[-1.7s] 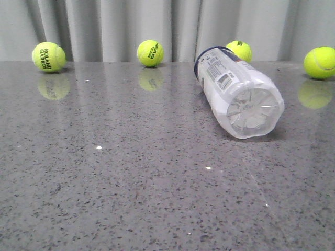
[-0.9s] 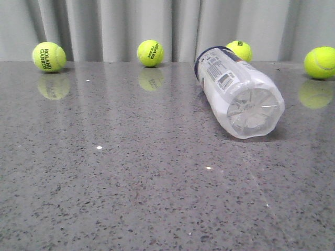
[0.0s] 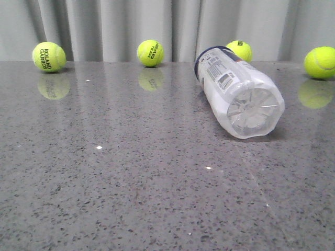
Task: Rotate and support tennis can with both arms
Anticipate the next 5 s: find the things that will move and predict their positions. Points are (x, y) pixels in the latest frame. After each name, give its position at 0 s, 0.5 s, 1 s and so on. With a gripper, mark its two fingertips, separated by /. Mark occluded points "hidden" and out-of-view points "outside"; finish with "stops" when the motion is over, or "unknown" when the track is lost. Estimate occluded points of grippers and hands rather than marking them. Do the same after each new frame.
white and blue tennis ball can: (238, 92) (238, 92) (238, 92) (238, 92) (238, 92) (238, 88) (223, 64) (172, 25) (156, 50) (151, 73) (150, 81)
robot's right gripper: outside outside outside (274, 40)/(324, 53) (227, 86)/(270, 95) (226, 105)/(264, 112) (211, 62)/(242, 67) (188, 43)/(191, 30) (179, 85)/(175, 68) (176, 109)/(171, 92) (177, 111)/(170, 91)

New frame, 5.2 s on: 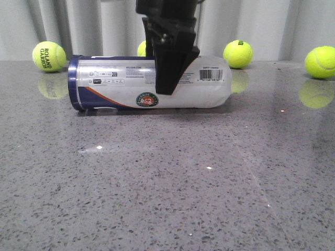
robot's left gripper: outside outside outside outside outside outside outside outside outside/(28, 6) (63, 65)/(87, 43) (107, 91)/(128, 68)
robot's right gripper: (177, 104)/(171, 84) (178, 47)/(185, 32) outside outside outside outside outside outside stops

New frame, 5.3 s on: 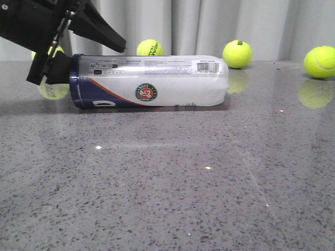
white and blue tennis ball can: (149, 81) (159, 73) (150, 50) (141, 0) (119, 20) (100, 36) (102, 32) (128, 25) (134, 22) stops
robot's left gripper: (113, 86)/(131, 65) (128, 68)/(131, 65) (133, 27)/(135, 24) outside outside outside outside outside outside outside outside

